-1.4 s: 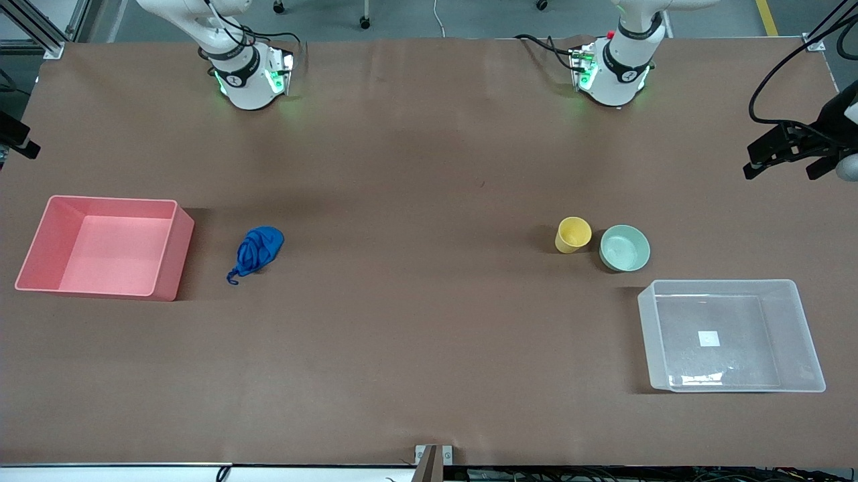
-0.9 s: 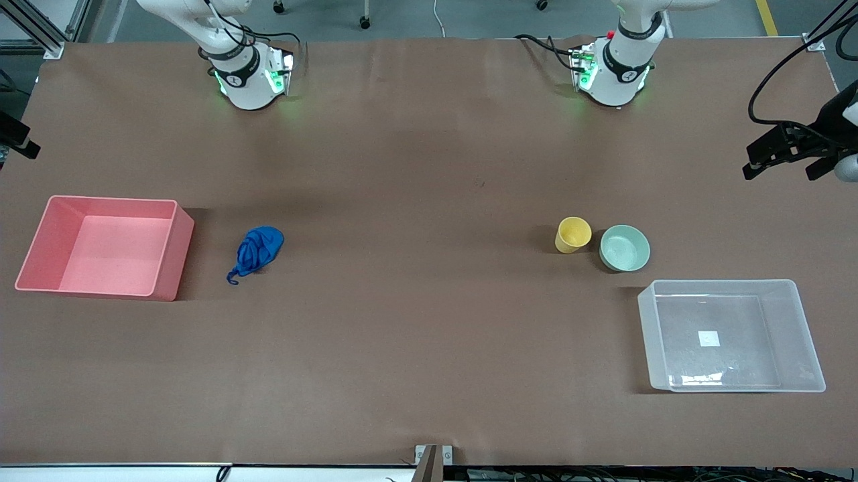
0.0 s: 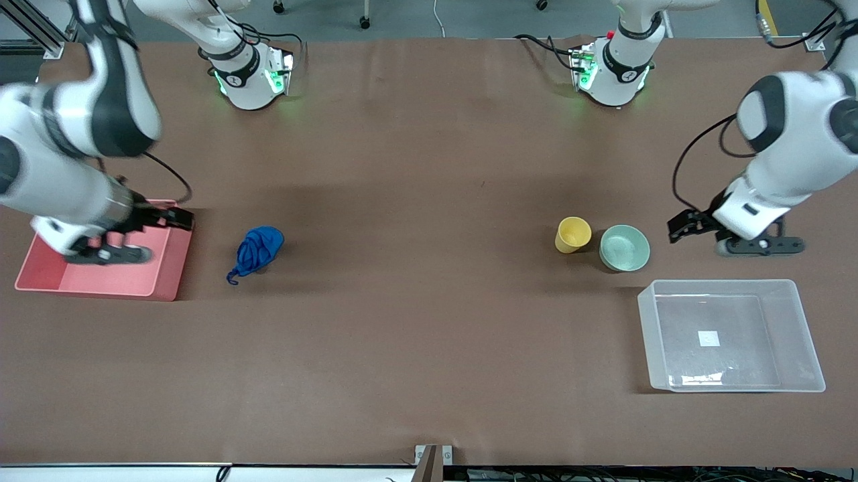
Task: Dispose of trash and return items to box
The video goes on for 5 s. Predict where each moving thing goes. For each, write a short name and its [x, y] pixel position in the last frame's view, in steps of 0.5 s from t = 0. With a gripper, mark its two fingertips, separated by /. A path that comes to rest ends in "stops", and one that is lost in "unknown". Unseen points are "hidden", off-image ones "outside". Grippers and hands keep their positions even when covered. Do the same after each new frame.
blue crumpled cloth: [257, 250] [257, 250] [258, 250] [259, 250] [214, 238] [105, 229] [119, 237] [135, 247] stops
mint green bowl: [625, 248] [625, 248] [625, 247] [625, 246] [667, 244] [715, 306] [712, 325] stops
robot's left gripper: [673, 239]/[716, 239] [637, 252]/[671, 252] [632, 254]/[652, 254] [645, 250]/[646, 250] [690, 247]/[692, 247] [739, 310]/[741, 310] [736, 328]/[739, 328] [738, 335]/[764, 334] [693, 282]/[735, 290] [593, 223]/[628, 236] [572, 227]/[598, 238]
robot's right gripper: [144, 224]/[188, 223] [221, 250]/[256, 250] [250, 254]/[268, 254] [256, 255]/[261, 255] [209, 242]/[215, 242] [94, 233]/[101, 233] [111, 242]/[117, 241] [114, 247]/[133, 245] [56, 221]/[97, 225] [32, 176]/[80, 188] outside/[25, 148]

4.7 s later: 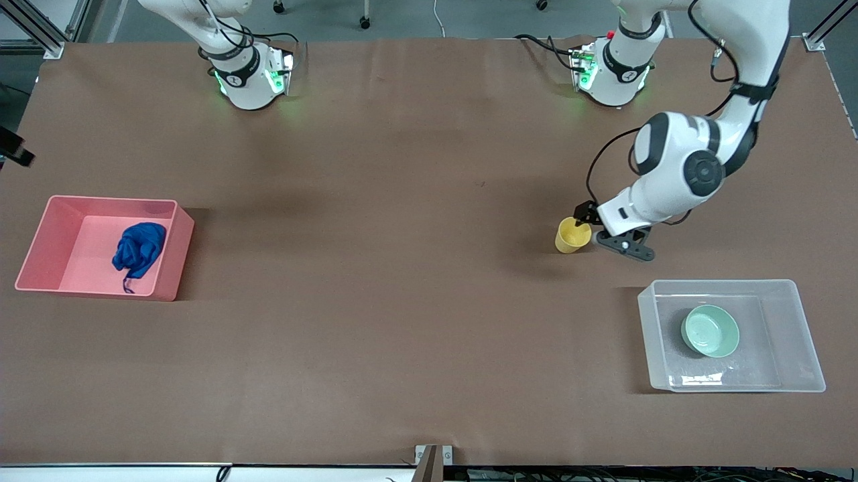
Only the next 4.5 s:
yellow cup: [572, 234] [572, 234] [631, 252] [690, 269] [712, 295] [721, 320] stops
robot's left gripper: [578, 223]/[611, 236] [575, 231]/[588, 236] [590, 237]/[591, 238] [701, 271]/[703, 272] [738, 312]/[739, 312] [736, 325]/[742, 326] [762, 335]/[801, 339] [772, 278]/[822, 281] [804, 200]/outside [790, 182]/[848, 182]

